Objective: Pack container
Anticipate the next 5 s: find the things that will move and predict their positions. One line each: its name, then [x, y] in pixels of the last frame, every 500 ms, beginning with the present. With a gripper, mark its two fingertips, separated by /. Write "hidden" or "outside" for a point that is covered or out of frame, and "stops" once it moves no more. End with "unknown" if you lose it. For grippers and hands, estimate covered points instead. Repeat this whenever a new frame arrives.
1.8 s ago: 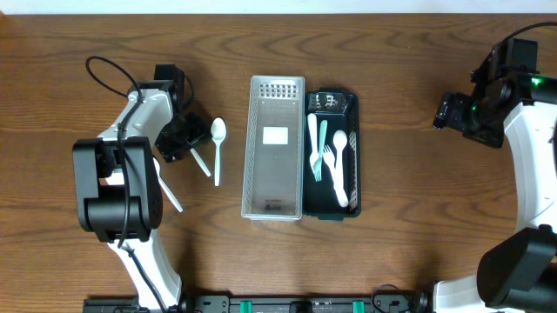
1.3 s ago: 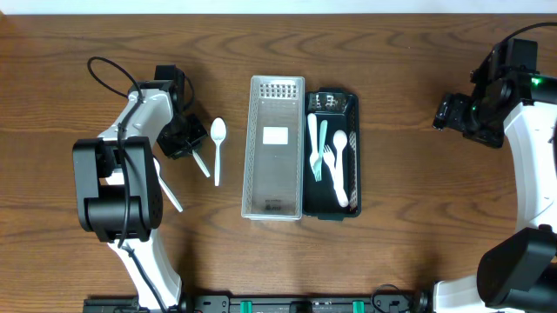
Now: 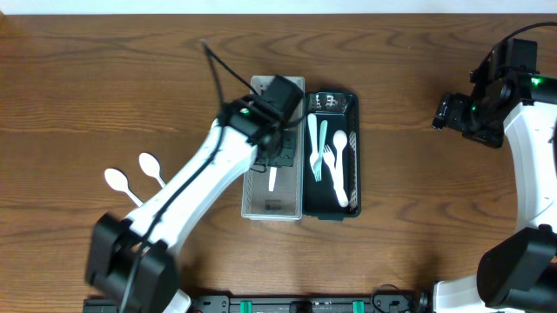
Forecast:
white plastic spoon: [274, 156] [270, 173] stops
white plastic spoon: [218, 150] [218, 150] [218, 150] [218, 150] [218, 150] [218, 150] [217, 150] [218, 147] [243, 141] [274, 151] [282, 166]
robot's left gripper: [276, 155]/[277, 155] [265, 158]/[286, 163] [176, 110]/[221, 106] [189, 137]/[227, 134] [202, 147]/[233, 146] [203, 150]/[234, 149] [214, 150]/[222, 150] [216, 156]/[217, 156] [245, 121]/[246, 121] [283, 146]/[284, 146] [263, 148]/[284, 152]

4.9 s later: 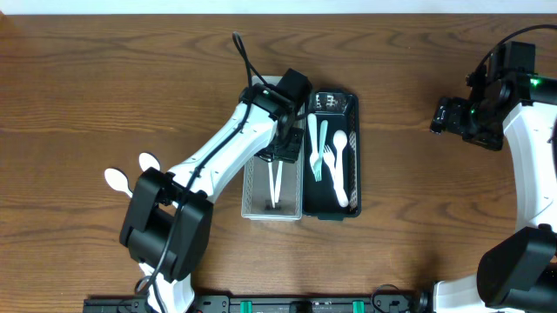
white plastic spoon: [130, 193] [130, 193] [130, 193] [130, 193] [130, 193] [130, 193] [130, 194] [129, 195] [143, 193] [203, 148] [275, 140]
robot's left gripper: [273, 152]/[289, 156] [159, 138]/[207, 127] [86, 195]/[119, 160] [109, 207]/[138, 175] [117, 213]/[144, 183] [114, 211]/[141, 182] [117, 202]/[133, 185] [124, 195]/[126, 193] [139, 199]/[139, 198] [206, 126]/[207, 126] [278, 131]/[279, 132]
robot's right gripper: [433, 124]/[470, 137] [431, 128]/[469, 140] [428, 134]/[465, 146] [427, 134]/[465, 146] [427, 134]/[465, 146] [425, 144]/[465, 156] [424, 153]/[465, 165] stops

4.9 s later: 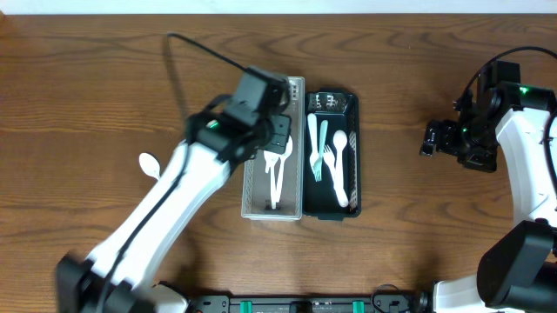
white plastic spoon: [274, 136] [277, 160] [280, 166] stops
white plastic spoon: [160, 181] [160, 181] [160, 181] [160, 181] [161, 181] [163, 181] [165, 181] [167, 179] [168, 178] [229, 149] [271, 152]
robot's left gripper: [277, 127]/[277, 127] [270, 144]/[288, 150] [149, 134]/[196, 119] [137, 174]/[171, 148] [152, 180]/[184, 157] [157, 191]/[187, 170] [167, 184]/[177, 177] [171, 182]/[175, 179] [172, 181]/[174, 180] [217, 132]/[218, 132] [282, 154]/[283, 154]

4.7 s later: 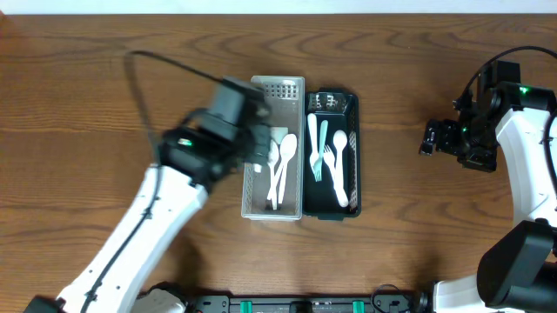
white plastic spoon: [259, 135] [279, 163] stops
robot's left gripper: [261, 136]/[262, 137] [274, 158]/[288, 164] [225, 122]/[271, 134] [134, 97]/[184, 88] [129, 104]/[180, 94] [119, 188]/[172, 179] [119, 213]/[170, 203] stops
robot's right gripper: [422, 150]/[462, 163] [422, 151]/[462, 164] [421, 147]/[461, 159] [398, 72]/[441, 77] [423, 66]/[474, 69] [415, 174]/[470, 170] [414, 217]/[466, 213] [414, 218]/[466, 213] [422, 221]/[476, 217] [405, 174]/[456, 167] [392, 180]/[440, 171]

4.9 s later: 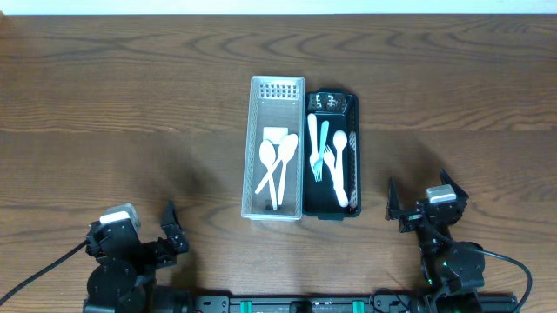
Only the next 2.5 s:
robot's left gripper: [119, 214]/[170, 203] [119, 214]/[170, 203] [119, 214]/[170, 203] [125, 208]/[176, 203] [154, 170]/[203, 176] [162, 173]/[209, 181]

